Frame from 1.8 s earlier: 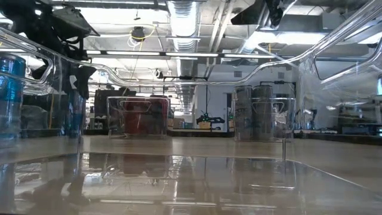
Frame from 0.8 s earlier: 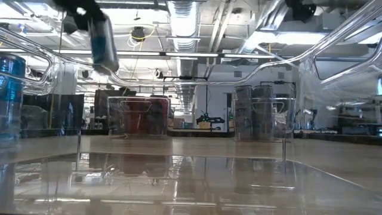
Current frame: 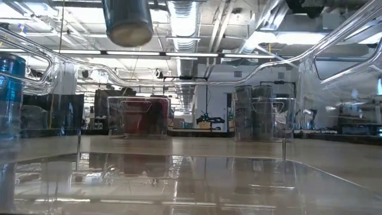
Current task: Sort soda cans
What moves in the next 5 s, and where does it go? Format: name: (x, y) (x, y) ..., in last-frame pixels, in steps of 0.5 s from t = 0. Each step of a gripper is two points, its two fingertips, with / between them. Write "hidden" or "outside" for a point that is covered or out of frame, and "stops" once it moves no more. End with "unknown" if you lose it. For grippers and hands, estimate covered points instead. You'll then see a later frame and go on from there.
blue and silver Red Bull can: (127, 6) (125, 29) (121, 57) (118, 85) stops
robot's left gripper: outside (145, 1)/outside (138, 50)/(117, 34) (145, 52)/(126, 35) (139, 21)/outside outside (124, 6)/outside (116, 26)/(106, 12) stops
robot's right gripper: outside/(273, 13) outside/(282, 12) outside/(280, 26) (274, 10)/(265, 37) (311, 17)/(307, 42) outside outside outside outside outside outside

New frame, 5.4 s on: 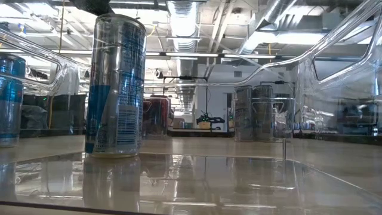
blue and silver Red Bull can: hidden (300, 8) (215, 13) (218, 54) (209, 88) (201, 84) (190, 83) (185, 89) stops
clear plastic bin: (187, 110) (187, 110) (187, 110) (186, 106) (185, 106) (182, 104) stops
robot's left gripper: (117, 20)/(109, 2) (113, 24)/(104, 6) (101, 34)/(89, 13) (100, 34)/(87, 12) (100, 34)/(88, 12) (100, 34)/(88, 12) (99, 34)/(86, 12) (99, 34)/(86, 12) (85, 35)/(71, 15) (34, 48)/(19, 38) (17, 64)/outside
robot's right gripper: outside outside outside (247, 9)/(245, 32) (235, 41)/(233, 61) (224, 38)/(221, 60) (211, 32)/(213, 57) (206, 37)/(208, 61) (209, 28)/(210, 54) outside outside

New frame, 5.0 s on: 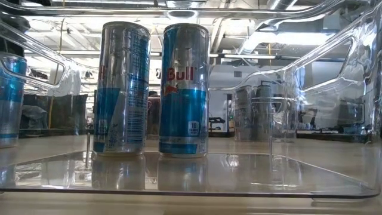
blue and silver Red Bull can: (6, 100) (7, 100) (7, 100) (7, 100) (8, 100) (7, 100) (7, 68) (20, 21) (47, 10) (76, 19) (91, 21)
robot's left gripper: (17, 64)/outside (22, 62)/(5, 52) (22, 58)/(12, 41) (16, 66)/outside (18, 69)/outside (15, 70)/outside (13, 48)/outside outside outside outside outside

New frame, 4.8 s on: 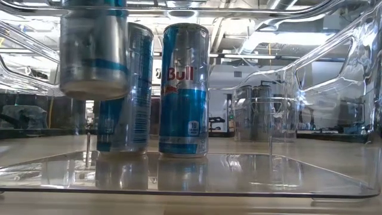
blue and silver Red Bull can: (94, 23) (86, 32) (77, 79) stops
robot's left gripper: outside outside (103, 20)/outside (107, 26)/outside outside outside outside outside outside outside outside
robot's right gripper: outside outside outside outside outside outside outside/(275, 9) outside outside/(289, 8) (279, 24)/(287, 35) (276, 24)/(284, 36)

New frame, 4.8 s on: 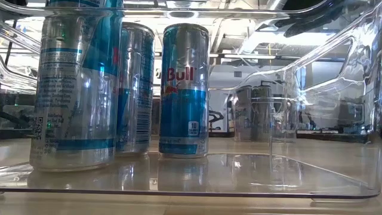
robot's left gripper: outside outside outside outside outside outside outside outside outside (166, 12)/outside (171, 9)/outside
robot's right gripper: (276, 24)/(284, 36) (276, 24)/(284, 36) (275, 24)/(285, 37) (287, 26)/(295, 39) (287, 27)/(295, 39) (289, 28)/(297, 40) (290, 28)/(297, 40) (289, 32)/(296, 42) (291, 33)/(297, 44) (290, 33)/(297, 44) (291, 37)/(297, 47)

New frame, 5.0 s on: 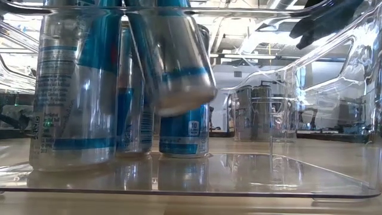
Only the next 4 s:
blue and silver Red Bull can: (77, 79) (64, 73) (71, 77) (79, 80) (83, 82) stops
blue and silver Red Bull can: (167, 37) (147, 72) (146, 74) (145, 75) stops
robot's left gripper: (171, 9)/outside (156, 49)/(106, 28) (149, 41)/outside (158, 39)/outside outside outside outside outside outside
robot's right gripper: (291, 37)/(297, 47) (291, 41)/(298, 50) (291, 41)/(297, 50) (291, 40)/(297, 50) (289, 22)/(295, 37) outside outside outside outside

